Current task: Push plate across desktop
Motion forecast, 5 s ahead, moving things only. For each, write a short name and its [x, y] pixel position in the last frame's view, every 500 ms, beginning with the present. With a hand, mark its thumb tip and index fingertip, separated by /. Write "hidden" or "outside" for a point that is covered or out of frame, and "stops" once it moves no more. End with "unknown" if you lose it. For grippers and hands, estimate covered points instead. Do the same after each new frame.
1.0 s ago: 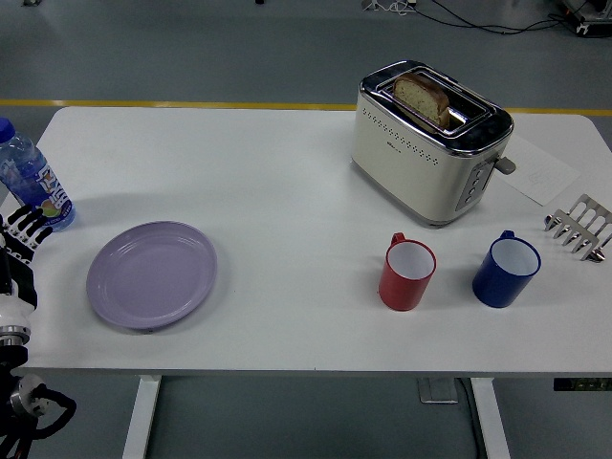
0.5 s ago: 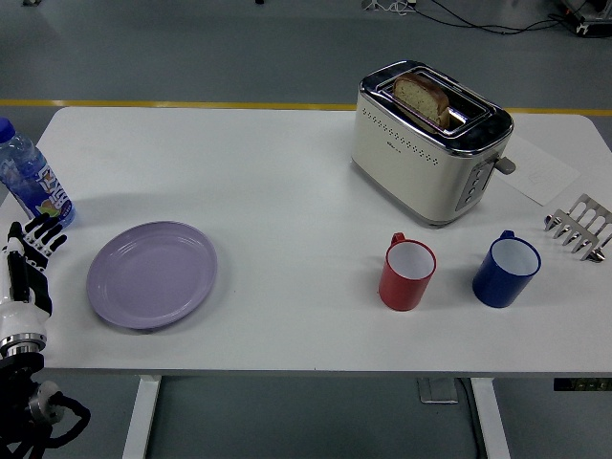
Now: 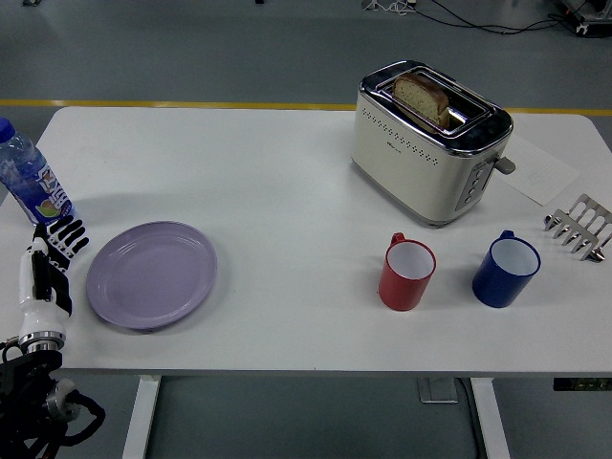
purple plate: [152, 274] [152, 274] [157, 272] [175, 265] [195, 259] [212, 257] [231, 256] [247, 255] [259, 251] stops
black and white robot hand: [40, 226]/[71, 217] [52, 231]/[80, 225] [67, 228]/[94, 221] [89, 219]/[117, 213] [110, 208]/[138, 203] [127, 203]/[155, 198] [148, 202]/[176, 197] [168, 201]/[196, 197] [186, 200]/[215, 197] [194, 193]/[223, 189] [154, 173]/[184, 168]

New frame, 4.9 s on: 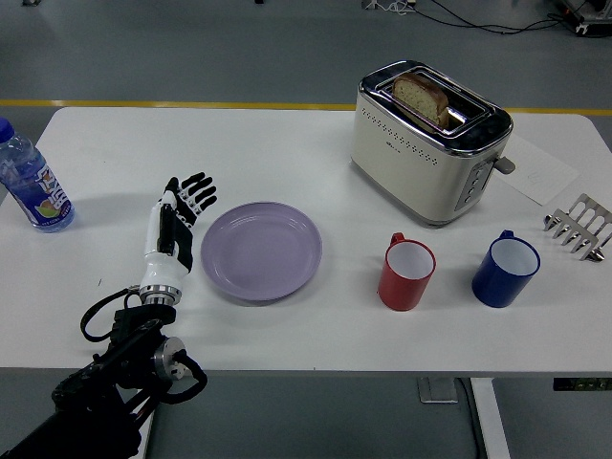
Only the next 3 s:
black and white robot hand: [174, 179]/[203, 174] [76, 152]/[109, 146] [2, 163]/[33, 155] [0, 183]/[11, 175] outside outside [0, 204]/[11, 195]

